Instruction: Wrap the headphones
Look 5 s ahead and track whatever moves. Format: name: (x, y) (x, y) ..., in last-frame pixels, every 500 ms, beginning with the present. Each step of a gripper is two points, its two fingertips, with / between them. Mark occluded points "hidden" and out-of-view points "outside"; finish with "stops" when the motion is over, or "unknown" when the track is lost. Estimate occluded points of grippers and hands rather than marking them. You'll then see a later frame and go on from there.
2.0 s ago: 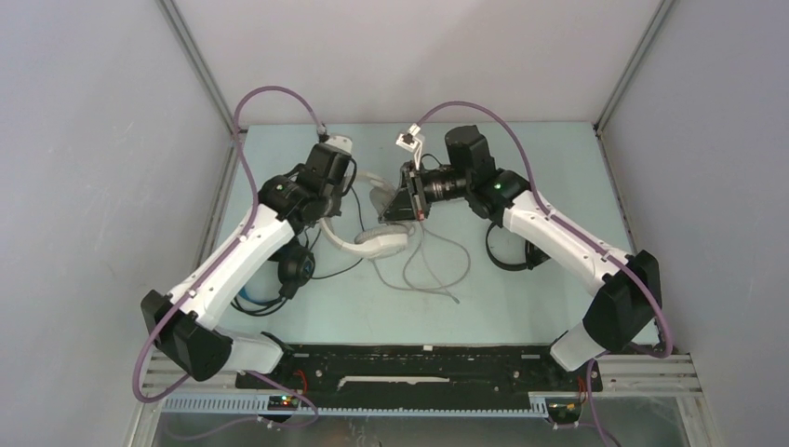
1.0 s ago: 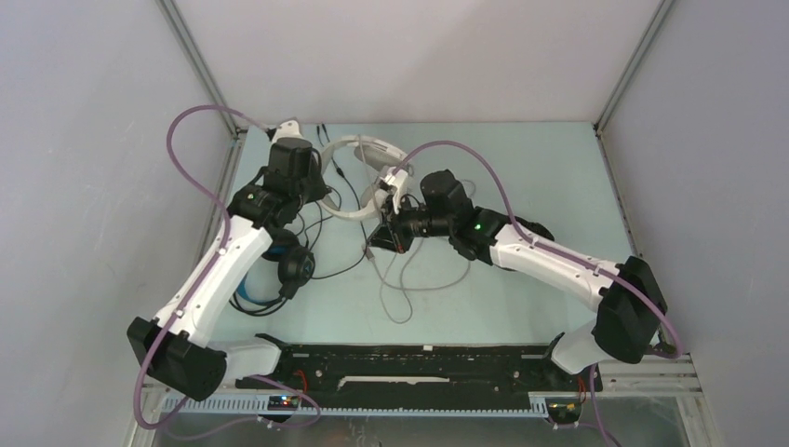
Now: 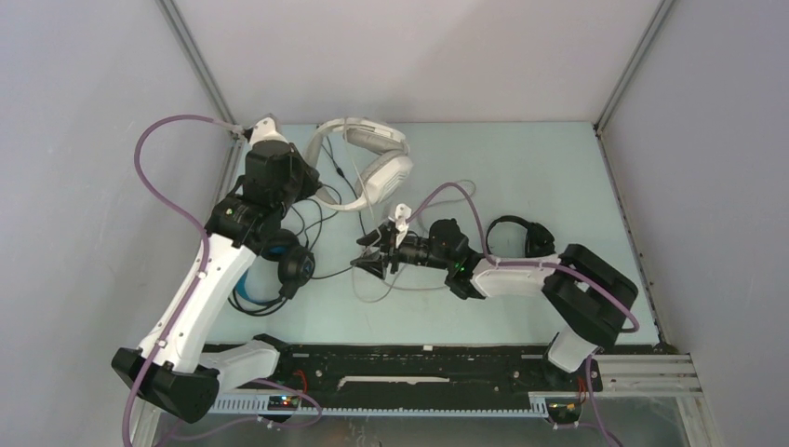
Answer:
white headphones with grey cable: (366, 162) (364, 156) (364, 150) (360, 137) (373, 172) (385, 206) (382, 238) (372, 235) (372, 223) (372, 207) (372, 191)
robot's left gripper: (315, 172)/(315, 172) (313, 167)/(313, 167) (312, 160)/(312, 160) (310, 148)/(310, 148) (332, 162)/(332, 162) (348, 186)/(348, 186) (349, 205)/(349, 205) (333, 195)/(333, 195) (327, 185)/(327, 185) (317, 183)/(317, 183) (312, 187)/(312, 187)
robot's right gripper: (350, 261)/(356, 242) (347, 281)/(352, 260) (354, 295)/(358, 279) (378, 267)/(378, 267) (404, 230)/(404, 230) (416, 196)/(416, 196) (422, 186)/(422, 186) (421, 196)/(421, 196) (398, 206)/(398, 206) (375, 211)/(376, 210) (361, 222)/(361, 221)

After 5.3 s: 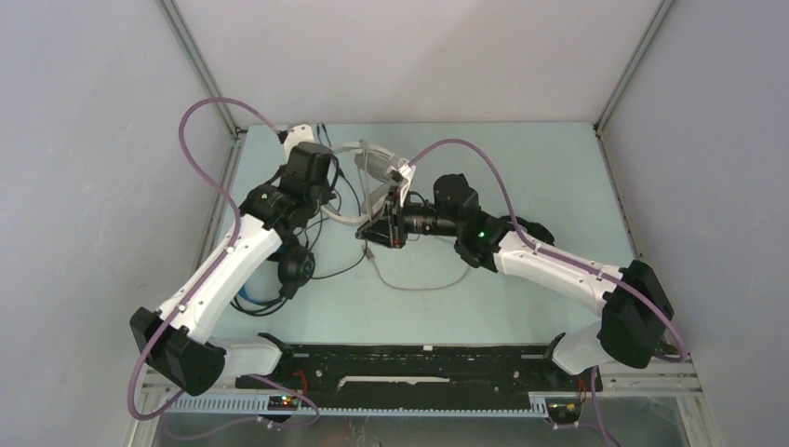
white headphones with grey cable: (372, 179) (377, 169) (377, 168) (378, 166) (379, 165) (387, 185) (394, 219) (382, 243) (376, 236) (376, 227) (375, 210)
robot's left gripper: (318, 186)/(318, 186) (322, 178)/(322, 178) (322, 176)/(322, 176) (326, 172)/(326, 172) (326, 172)/(326, 172) (339, 176)/(339, 176) (354, 191)/(354, 191) (352, 201)/(352, 201) (345, 188)/(345, 188) (336, 183)/(336, 183) (321, 180)/(321, 180)
robot's right gripper: (356, 233)/(357, 231) (371, 251)/(374, 245) (375, 257)/(377, 249) (385, 258)/(388, 251) (384, 265)/(386, 258) (404, 236)/(404, 236) (420, 202)/(420, 202) (427, 200)/(427, 200) (425, 206)/(425, 206) (394, 214)/(395, 214) (375, 216)/(376, 215)

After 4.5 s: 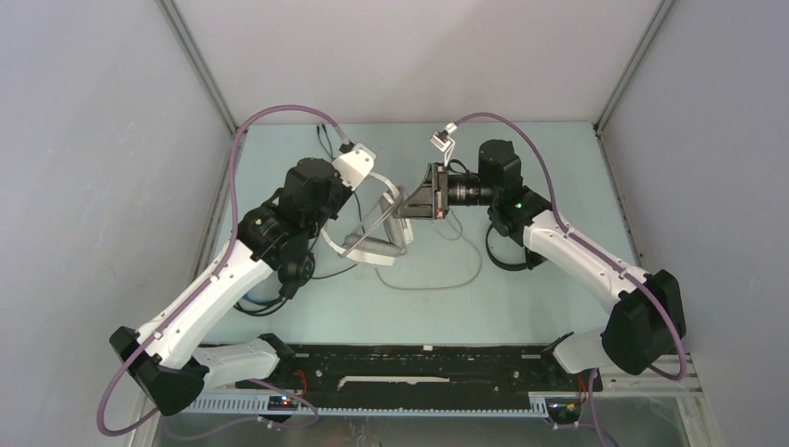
white headphones with grey cable: (376, 226) (375, 209) (373, 185) (373, 167) (374, 160) (374, 157) (381, 167) (392, 191) (395, 216) (392, 230) (388, 232)
robot's left gripper: (335, 182)/(335, 182) (320, 181)/(320, 181) (308, 172)/(308, 172) (316, 174)/(316, 174) (319, 168)/(319, 168) (323, 169)/(323, 169) (335, 164)/(335, 164) (358, 176)/(358, 176) (360, 188)/(360, 188) (356, 188)/(356, 188) (353, 181)/(353, 181)
robot's right gripper: (393, 214)/(393, 214) (374, 216)/(374, 216) (362, 231)/(364, 229) (365, 250)/(367, 244) (378, 266)/(380, 258) (384, 280)/(387, 273) (392, 277)/(392, 277) (413, 234)/(413, 234) (417, 207)/(417, 207) (424, 216)/(424, 216) (425, 223)/(425, 223)

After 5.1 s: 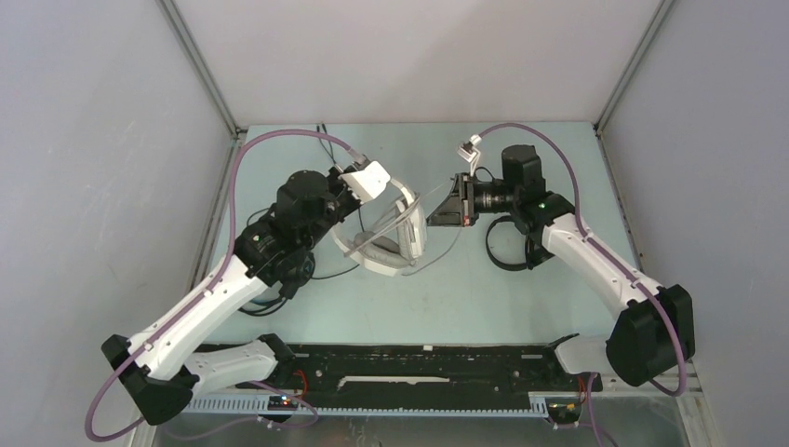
white headphones with grey cable: (387, 232) (386, 227) (383, 223) (379, 218) (376, 207) (379, 184) (383, 181) (387, 176) (388, 173) (386, 169) (384, 168)
robot's left gripper: (352, 177)/(352, 177) (360, 178)/(360, 178) (360, 172)/(360, 172) (341, 174)/(341, 174) (326, 180)/(326, 180) (319, 175)/(319, 175) (325, 179)/(325, 179) (331, 176)/(331, 176) stops
robot's right gripper: (425, 222)/(425, 222) (427, 222)/(427, 222) (428, 228)/(428, 228) (410, 224)/(410, 223) (384, 221)/(384, 221) (373, 230)/(374, 229) (381, 241)/(383, 238) (382, 247)/(385, 241) (387, 265)/(390, 258) (388, 278)/(393, 268) (383, 280)/(388, 269)

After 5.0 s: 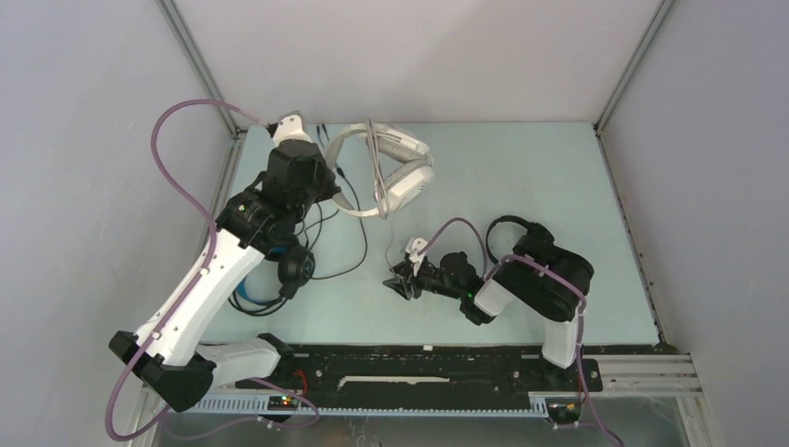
white headphones with grey cable: (383, 168) (381, 166) (378, 163) (384, 170) (395, 207) (391, 245) (386, 245) (388, 228) (393, 214) (397, 209) (401, 211)
robot's left gripper: (331, 174)/(331, 174) (331, 174)/(331, 174) (330, 173)/(330, 173) (327, 172)/(327, 172) (361, 186)/(361, 186) (366, 209)/(366, 209) (367, 189)/(367, 189) (359, 173)/(359, 173) (349, 174)/(349, 174) (349, 168)/(349, 168) (358, 175)/(358, 175)
robot's right gripper: (383, 280)/(388, 269) (382, 264)/(382, 264) (384, 268)/(385, 267) (389, 269)/(389, 268) (410, 237)/(411, 237) (423, 231)/(424, 230) (429, 243)/(429, 243) (415, 229)/(415, 229) (406, 208)/(407, 209) (408, 192)/(409, 192) (418, 192)/(419, 192)

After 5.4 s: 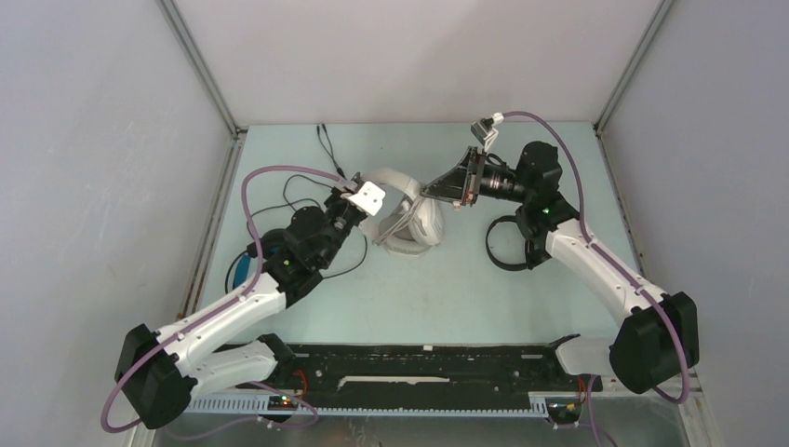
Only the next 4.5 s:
white headphones with grey cable: (403, 212) (404, 204) (402, 193) (401, 181) (395, 167) (389, 152) (386, 143) (386, 143) (388, 149) (390, 156)
robot's left gripper: (363, 176)/(363, 176) (362, 171)/(362, 171) (354, 169)/(354, 169) (347, 156)/(347, 156) (341, 147)/(341, 147) (333, 135)/(333, 135) (329, 130)/(329, 130) (330, 130)/(330, 130) (335, 138)/(335, 138) (339, 142)/(339, 142)
robot's right gripper: (421, 190)/(421, 190) (418, 193)/(418, 193) (400, 188)/(401, 189) (393, 173)/(393, 173) (384, 164)/(386, 164) (385, 169)/(387, 168) (390, 176)/(393, 173) (401, 185)/(405, 180) (412, 144)/(422, 138) (407, 152)/(413, 149)

